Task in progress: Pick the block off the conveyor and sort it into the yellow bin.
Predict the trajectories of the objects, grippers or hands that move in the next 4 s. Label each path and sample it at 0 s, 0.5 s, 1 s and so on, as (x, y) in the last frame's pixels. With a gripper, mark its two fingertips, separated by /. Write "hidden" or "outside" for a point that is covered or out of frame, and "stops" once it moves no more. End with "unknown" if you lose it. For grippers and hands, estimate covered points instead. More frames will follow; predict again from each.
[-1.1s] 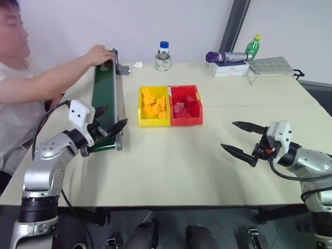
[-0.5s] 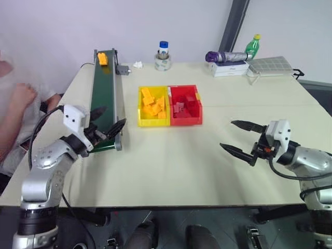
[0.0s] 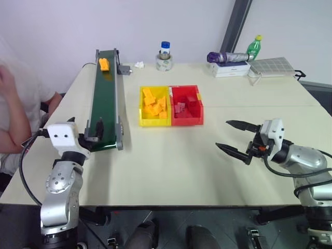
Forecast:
yellow toy block: (104, 64) (103, 70) (103, 78) (102, 85) (101, 93) (102, 101) (122, 97) (152, 94) (158, 104)
left gripper: (75, 117)/(101, 117) (76, 115)/(102, 116) (77, 116)/(103, 116) (79, 109)/(103, 108) (83, 98)/(105, 98) (92, 98)/(110, 101) (115, 95)/(128, 95) (145, 86)/(162, 87) (149, 87)/(173, 88)
right gripper: (226, 122)/(215, 143) (226, 121)/(215, 143) (226, 121)/(215, 143) (226, 121)/(215, 143) (226, 122)/(216, 143) (227, 123)/(215, 144) (227, 124)/(215, 145) (229, 124)/(217, 145) (232, 126)/(219, 147)

